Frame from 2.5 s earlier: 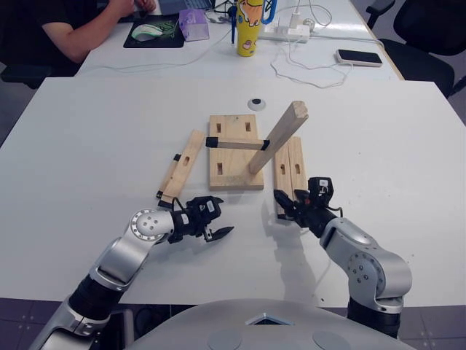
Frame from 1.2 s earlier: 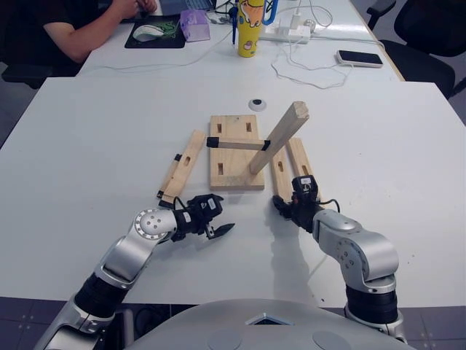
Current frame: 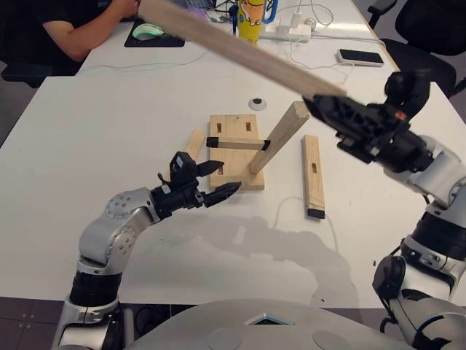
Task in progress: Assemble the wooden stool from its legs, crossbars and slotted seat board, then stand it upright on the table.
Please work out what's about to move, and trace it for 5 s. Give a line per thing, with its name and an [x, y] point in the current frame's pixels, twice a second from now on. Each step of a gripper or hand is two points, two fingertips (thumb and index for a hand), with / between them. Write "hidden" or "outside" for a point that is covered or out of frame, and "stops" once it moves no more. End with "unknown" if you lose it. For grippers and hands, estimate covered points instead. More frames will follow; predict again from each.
wooden stool leg: [277, 139] [277, 139] [277, 139] [277, 139] [277, 139] [277, 139] [277, 139] [277, 139] [281, 135] [285, 132] [289, 128]
wooden crossbar with black ends: [238, 144] [238, 144] [238, 144] [238, 144] [238, 144] [238, 144] [238, 144] [238, 144] [242, 141] [245, 139] [250, 137]
wooden stool leg: [244, 53] [248, 116] [248, 118] [237, 131] [237, 141] [240, 143] [210, 134] [154, 134] [136, 132] [145, 123] [157, 114]
wooden stool leg: [314, 176] [314, 176] [314, 176] [314, 176] [314, 176] [314, 176] [314, 176] [314, 176] [314, 176] [319, 174] [323, 172]
left gripper: [224, 163]/[241, 183] [210, 117]/[218, 128] [211, 119]/[216, 124] [215, 121]/[219, 121] [221, 121]/[224, 127] [219, 122]/[222, 127] [192, 116]/[196, 121] [144, 117]/[149, 125] [127, 116]/[134, 126] [139, 108]/[149, 121] [154, 100]/[166, 116]
right gripper: [303, 98]/[315, 96] [289, 151]/[299, 149] [288, 156]/[300, 156] [281, 166]/[293, 166] [281, 172]/[291, 172] [285, 174]/[293, 174] [292, 198]/[289, 189] [265, 207]/[274, 190] [260, 189]/[276, 173] [253, 179]/[266, 170] [244, 174]/[253, 171]
human hand on the left: [140, 2]/[139, 9] [141, 2]/[138, 9] [141, 2]/[138, 9] [141, 2]/[138, 9] [141, 2]/[138, 9] [143, 3]/[143, 10] [144, 6]/[146, 14] [145, 7]/[149, 16] [144, 5]/[148, 13] stops

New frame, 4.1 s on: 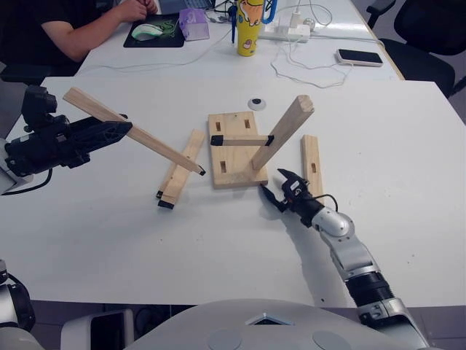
slotted wooden seat board: [236, 149] [237, 148] [239, 146] [242, 145] [246, 143] [246, 142] [246, 142] [246, 142] [246, 142] [248, 144] [251, 147]
wooden stool leg: [282, 134] [285, 131] [290, 127] [295, 124] [301, 118] [301, 116] [301, 116] [301, 117] [301, 117] [301, 119] [302, 123]
wooden crossbar with black ends: [242, 140] [246, 138] [251, 136] [258, 134] [265, 131] [267, 130] [266, 130] [266, 131] [266, 131] [267, 131] [267, 135]
wooden stool leg: [135, 132] [148, 121] [158, 114] [164, 112] [169, 113] [178, 116] [209, 127] [217, 134] [218, 133] [231, 132] [236, 136]
wooden stool leg: [314, 176] [320, 173] stops
left gripper: [126, 116]/[133, 125] [142, 106]/[153, 119] [155, 100]/[168, 115] [161, 98]/[173, 114] [167, 98]/[178, 115] [175, 102]/[187, 118] [206, 112]/[215, 128] [214, 118]/[223, 134] [216, 117]/[224, 133] [232, 117]/[241, 135] [238, 121]/[248, 138]
right gripper: [261, 184]/[277, 169] [252, 178]/[264, 170] [242, 175]/[251, 172] [232, 180]/[238, 176] [229, 184]/[233, 181] [252, 159]/[255, 157] [258, 156]/[262, 153] [256, 156]/[259, 154] [256, 156]/[259, 154] [256, 157]/[259, 155] [253, 161]/[257, 159]
human hand on the left: [144, 4]/[147, 12] [144, 5]/[146, 13] [144, 5]/[146, 13] [144, 5]/[147, 14] [144, 5]/[147, 14] [144, 5]/[147, 14] [144, 6]/[148, 14] [145, 9]/[149, 17] [145, 9]/[149, 17] [145, 9]/[149, 17] [149, 16]/[153, 24]
human hand on the right: [146, 7]/[151, 13] [146, 7]/[151, 13] [147, 7]/[151, 13] [147, 7]/[152, 13] [147, 7]/[152, 13] [147, 7]/[151, 14] [147, 7]/[151, 14] [146, 7]/[151, 14] [146, 7]/[151, 14] [146, 8]/[151, 15] [150, 15]/[156, 21]

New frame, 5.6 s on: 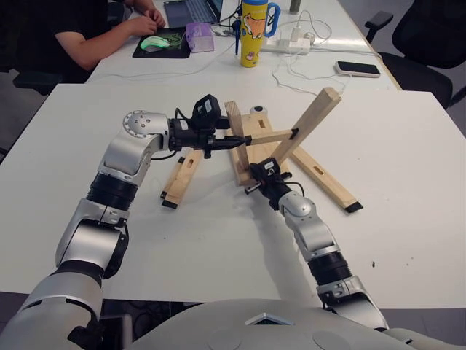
wooden stool leg: [238, 137] [236, 134] [236, 133] [235, 133] [233, 133] [233, 133] [231, 132] [230, 127] [231, 126] [231, 126] [227, 124]
left gripper: [237, 123]/[247, 140] [232, 128]/[242, 144] [197, 65]/[205, 74] [165, 0]/[171, 4] outside [260, 62]/[266, 63] [261, 61]/[267, 62] outside [185, 118]/[189, 117] [167, 88]/[172, 88] [181, 86]/[186, 85]
right gripper: [250, 166]/[253, 163] [252, 162]/[255, 160] [253, 160]/[257, 158] [253, 160]/[256, 158] [251, 160]/[255, 158] [251, 160]/[254, 158] [248, 158]/[251, 156] [245, 159]/[249, 157] [281, 158]/[285, 157] [363, 117]/[368, 117] [350, 88]/[355, 88]
human hand on the left: [153, 21]/[157, 28] [149, 20]/[154, 27] outside outside [146, 19]/[151, 27] [147, 21]/[152, 29] [143, 18]/[147, 26] outside [144, 7]/[148, 15] [144, 5]/[147, 13] [144, 4]/[146, 12]
human hand on the right: [154, 20]/[160, 26] [151, 19]/[157, 25] outside outside [140, 12]/[145, 17] [148, 20]/[154, 27] [144, 17]/[149, 25] outside [146, 8]/[151, 15] stops

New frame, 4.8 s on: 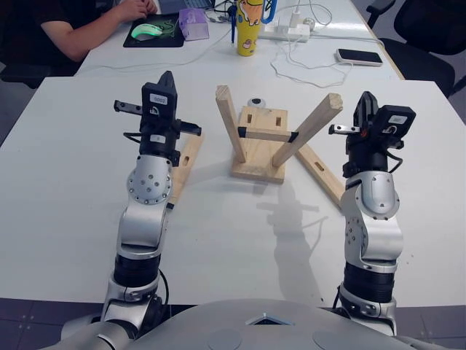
slotted wooden seat board: [260, 144] [256, 141] [258, 140] [257, 140] [255, 140] [252, 140] [250, 142] [258, 151] [256, 151] [248, 153] [242, 156]
wooden stool leg: [306, 131] [293, 130] [296, 128] [296, 127] [290, 128] [275, 132] [262, 136] [233, 140] [232, 140] [214, 133] [198, 121]
wooden crossbar with black ends: [267, 134] [256, 131] [259, 129] [259, 128] [253, 128] [240, 128] [232, 127] [225, 117] [223, 117] [217, 111] [216, 106]
wooden stool leg: [231, 126] [221, 120] [225, 119] [225, 118] [219, 117] [208, 113] [204, 108] [216, 96] [214, 96] [216, 91] [226, 86]
wooden stool leg: [323, 174] [318, 171] [320, 171] [319, 171] [319, 172] [325, 171] [325, 171] [359, 207] stops
left gripper: [166, 72]/[170, 71] [205, 106]/[209, 106] [204, 81]/[208, 81] [189, 100]/[194, 100] [205, 141]/[209, 143] [232, 167]/[235, 170] [229, 168]/[232, 171] [221, 152]/[224, 155] [187, 129]/[190, 131] [209, 154]/[211, 157] [224, 172]/[226, 175]
right gripper: [364, 92]/[369, 92] [328, 82]/[333, 81] [310, 113]/[315, 111] [299, 131]/[304, 128] [284, 139]/[288, 136] [263, 148]/[265, 145] [256, 154]/[257, 150] [241, 155]/[242, 152] [290, 133]/[291, 131] [281, 144]/[282, 141] [271, 159]/[271, 157]
human hand on the left: [144, 4]/[147, 12] [143, 4]/[145, 12] [127, 1]/[126, 3] outside outside outside outside outside outside outside [140, 1]/[141, 8]

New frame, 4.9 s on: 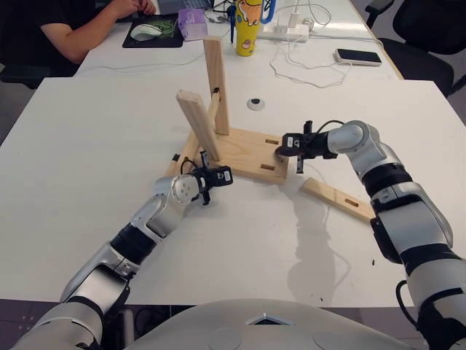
slotted wooden seat board: [242, 154] [240, 160] [240, 163] [238, 166] stops
wooden stool leg: [199, 127] [194, 109] [198, 104] [204, 100] stops
wooden crossbar with black ends: [213, 107] [221, 102] [228, 102] [236, 103] stops
wooden stool leg: [217, 87] [243, 84] [255, 88] [267, 95] [270, 98] stops
wooden stool leg: [357, 206] [357, 206] [357, 206] [357, 206] [357, 206] [357, 206] [357, 207] [357, 207] [311, 176] [297, 160] [297, 161]
left gripper: [226, 174]/[228, 177] [219, 168]/[221, 172] [216, 161]/[218, 165] [214, 156]/[216, 160] [204, 154]/[207, 157] [199, 157]/[201, 160] [201, 161]/[203, 164] [203, 163]/[205, 166] [205, 163]/[208, 166] [204, 160]/[206, 163] [163, 156]/[166, 159]
right gripper: [275, 152]/[275, 149] [280, 137]/[280, 135] [272, 158]/[273, 156] [266, 172]/[267, 169] [322, 184]/[323, 182] [363, 199]/[364, 196] [359, 205]/[359, 202] [347, 204]/[348, 201] [302, 170]/[303, 167] [299, 146]/[301, 142] [310, 169]/[312, 165]

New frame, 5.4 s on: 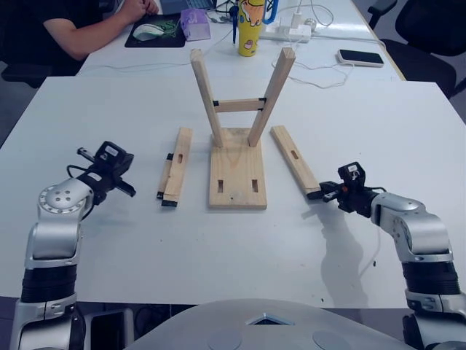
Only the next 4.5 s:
wooden stool leg: [178, 166] [178, 166] [185, 166] stops
wooden crossbar with black ends: [165, 175] [165, 175] [162, 175] [161, 175] [161, 175] [161, 175] [160, 174] [155, 168] [167, 146] [214, 125]
left gripper: [130, 153]/[133, 156] [158, 160]/[161, 163] [170, 162]/[172, 165] [151, 146]/[159, 145] [150, 154]/[161, 153] [153, 167]/[166, 167] [153, 170]/[166, 169] [148, 167]/[161, 166] [162, 142]/[175, 147] [210, 117]/[223, 128]
right gripper: [318, 187]/[320, 184] [328, 155]/[330, 151] [318, 145]/[321, 142] [321, 149]/[324, 146] [319, 148]/[324, 144] [315, 144]/[323, 141] [310, 140]/[320, 138] [304, 125]/[315, 123] [285, 113]/[291, 111] [257, 118]/[260, 116]
human hand on the left: [145, 3]/[146, 9] [144, 2]/[146, 9] [143, 2]/[145, 9] [143, 2]/[145, 9] [143, 2]/[145, 9] [143, 2]/[145, 9] [143, 2]/[144, 9] [142, 2]/[144, 8] [132, 1]/[131, 5] [116, 0]/[113, 0]

